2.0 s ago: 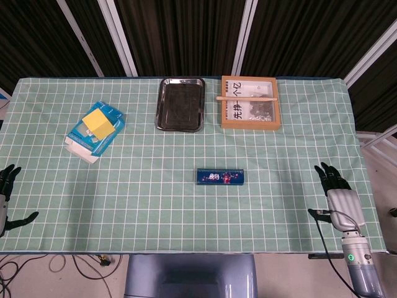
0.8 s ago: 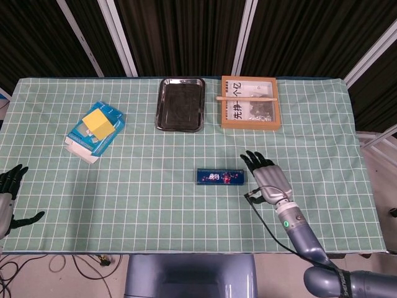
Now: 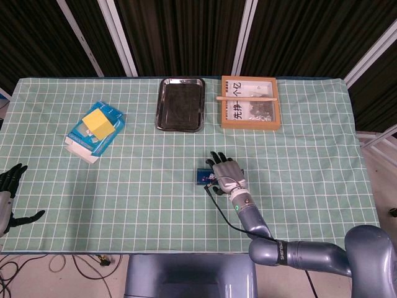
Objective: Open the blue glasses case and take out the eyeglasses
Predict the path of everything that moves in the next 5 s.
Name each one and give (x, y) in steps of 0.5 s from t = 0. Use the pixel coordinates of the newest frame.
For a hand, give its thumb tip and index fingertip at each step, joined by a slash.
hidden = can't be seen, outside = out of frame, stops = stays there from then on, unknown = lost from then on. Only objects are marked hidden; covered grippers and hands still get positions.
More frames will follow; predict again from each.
blue glasses case: (220, 177) (220, 177) (220, 177) (221, 176) (222, 175) (224, 174) (225, 173) (227, 172) (227, 172) (227, 170) (228, 164)
right robot hand: (213, 188)/(207, 161) (209, 189)/(205, 164) (207, 185)/(203, 165) (208, 184)/(203, 166) (209, 183)/(205, 165) (212, 182)/(206, 163) (213, 180)/(208, 162) (215, 178)/(210, 160) (215, 176)/(211, 159) (224, 168)/(221, 148) (236, 159)/(234, 135)

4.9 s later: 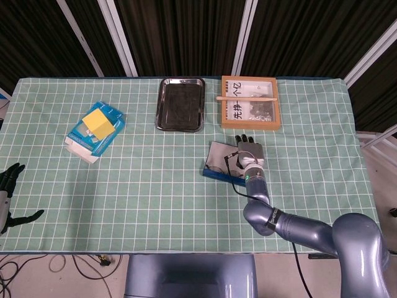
blue glasses case: (228, 164) (228, 164) (228, 164) (227, 165) (219, 173) (213, 188) (215, 197) (224, 201) (235, 205) (245, 206) (253, 204)
thin-framed eyeglasses: (225, 172) (225, 172) (225, 172) (224, 172) (218, 182) (218, 195) (225, 200) (235, 202) (245, 201) (253, 199) (258, 195)
right robot hand: (238, 158)/(236, 136) (229, 163)/(224, 132) (231, 179)/(226, 151) (222, 191)/(217, 167) (217, 204)/(210, 183) (221, 218)/(214, 200) (232, 222)/(226, 203) (240, 219)/(237, 201) (249, 217)/(249, 200) (260, 213)/(259, 197) (267, 208)/(267, 193)

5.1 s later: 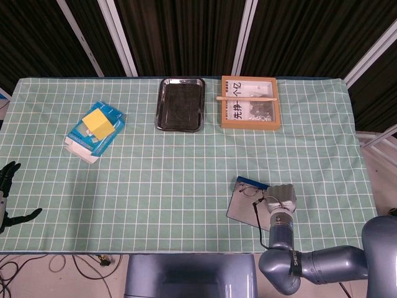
right robot hand: (269, 207)/(268, 192) (266, 201)/(265, 188) (267, 203)/(267, 190) (267, 202)/(266, 188) (267, 199)/(268, 183) (266, 191)/(268, 170) (268, 188)/(268, 168) (264, 186)/(263, 171) (260, 184)/(259, 173) stops

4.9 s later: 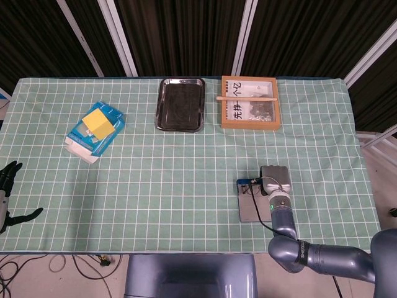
blue glasses case: (261, 200) (261, 200) (262, 200) (261, 200) (257, 200) (252, 196) (246, 189) (240, 178) stops
thin-framed eyeglasses: (262, 189) (262, 189) (263, 190) (263, 189) (258, 189) (253, 185) (247, 179) (241, 168) (241, 169) (242, 174) (246, 195)
right robot hand: (262, 185)/(261, 175) (262, 185)/(261, 176) (263, 185)/(262, 176) (263, 185)/(261, 175) (258, 184)/(256, 175) (253, 180)/(251, 172) (248, 175)/(247, 166) (241, 165)/(240, 156) stops

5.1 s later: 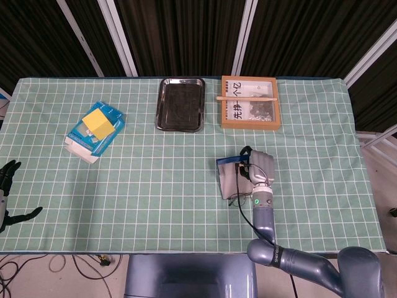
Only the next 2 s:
blue glasses case: (241, 176) (241, 168) (240, 159) (236, 152) (236, 152)
right robot hand: (242, 164)/(241, 154) (241, 156)/(240, 146) (240, 149)/(242, 134) (237, 146)/(245, 114) (238, 151)/(244, 118)

